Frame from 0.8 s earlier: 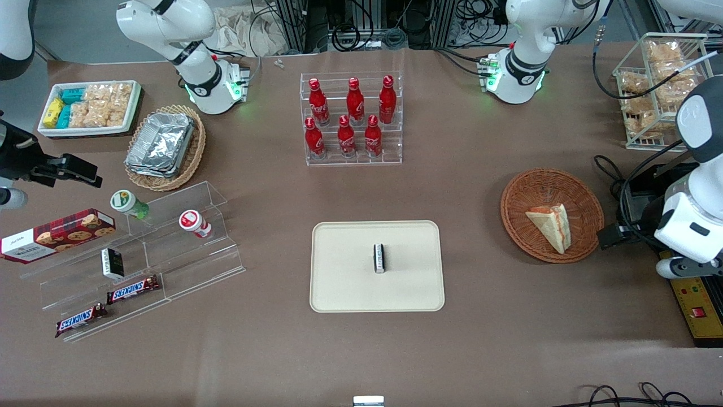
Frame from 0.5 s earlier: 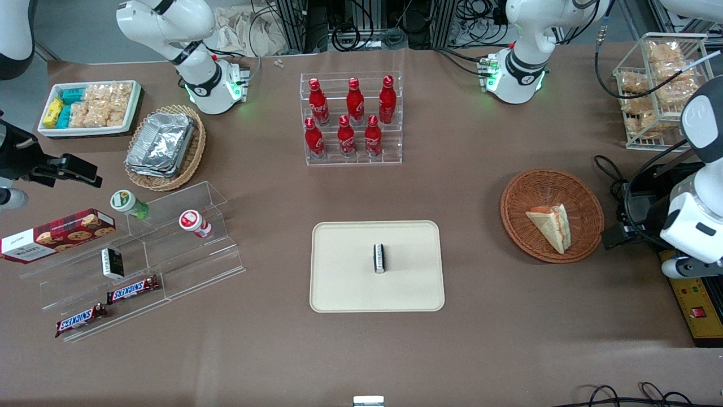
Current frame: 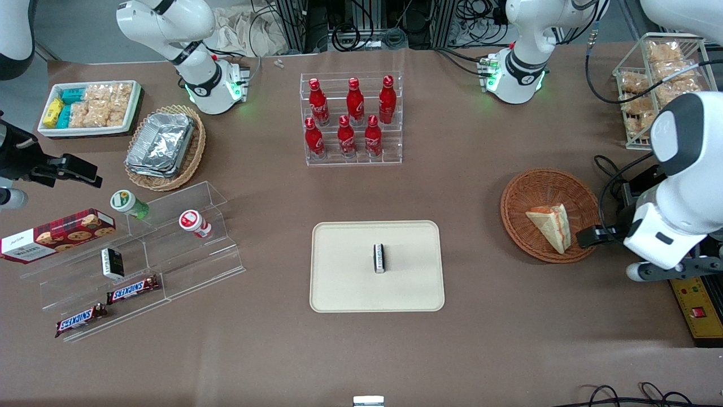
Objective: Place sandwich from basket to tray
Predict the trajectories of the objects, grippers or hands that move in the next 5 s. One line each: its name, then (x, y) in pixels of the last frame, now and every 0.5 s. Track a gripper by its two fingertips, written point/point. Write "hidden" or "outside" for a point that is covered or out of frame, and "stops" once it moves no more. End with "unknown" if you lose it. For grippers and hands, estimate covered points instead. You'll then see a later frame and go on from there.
triangular sandwich: (551, 226) (551, 226) (551, 226) (551, 226) (551, 226) (551, 226) (551, 226) (552, 226) (563, 220) (574, 214) (546, 221)
gripper: (583, 246)/(627, 240) (567, 237)/(601, 223) (555, 233)/(582, 214) (559, 227)/(583, 208) (557, 228)/(579, 207) (556, 227)/(576, 206) (553, 225)/(572, 204) (550, 223)/(568, 203) (554, 216)/(562, 209) (594, 203)/(600, 199) (537, 204)/(545, 203)

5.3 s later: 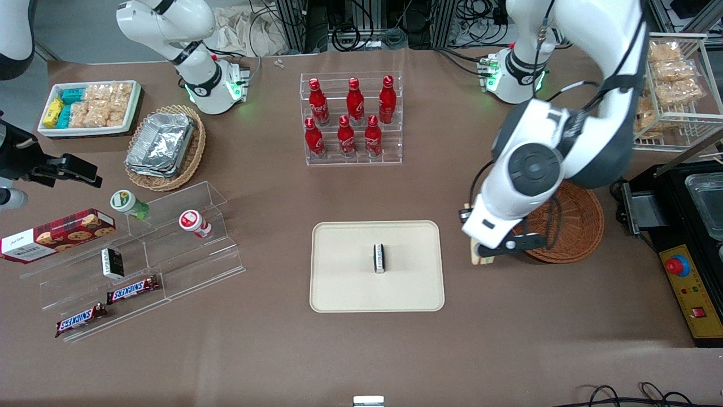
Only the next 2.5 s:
triangular sandwich: (481, 240) (445, 252) (430, 264) stops
gripper: (481, 222)/(487, 221) (446, 236)/(452, 235) (430, 255)/(435, 254) (429, 258)/(434, 257) (427, 259)/(435, 258) (416, 266)/(445, 259)

